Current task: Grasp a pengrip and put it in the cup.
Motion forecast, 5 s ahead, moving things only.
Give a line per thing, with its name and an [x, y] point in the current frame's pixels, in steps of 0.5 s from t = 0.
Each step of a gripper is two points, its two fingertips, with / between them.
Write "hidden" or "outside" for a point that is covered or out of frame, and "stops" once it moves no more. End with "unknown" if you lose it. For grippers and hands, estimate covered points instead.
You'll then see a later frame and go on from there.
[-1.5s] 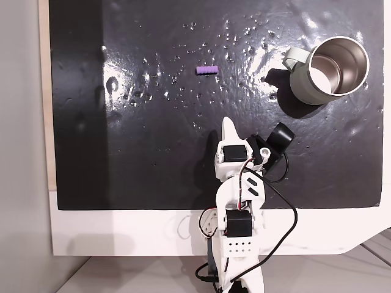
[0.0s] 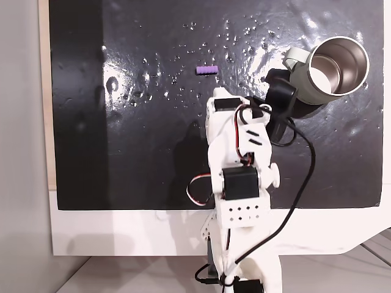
purple pen grip: [207, 70] hidden hidden hidden hidden hidden hidden [225, 49] [290, 70] [349, 79] [371, 60]
gripper: [220, 89]/[220, 89] [208, 68]/[210, 48] [207, 79]/[208, 60] [211, 81]/[213, 63] [213, 75]/[214, 68] [213, 72]/[213, 71] [215, 61]/[215, 60] [223, 47]/[224, 46] [298, 69]/[298, 68] [362, 80]/[363, 79] [386, 56]/[387, 55]

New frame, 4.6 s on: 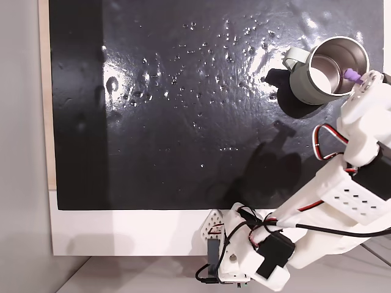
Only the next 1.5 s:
purple pen grip: [360, 79] [373, 55] [315, 71] [316, 71]
gripper: [370, 77]/[370, 76] [385, 52]/[386, 52] [372, 56]/outside [372, 66]/outside

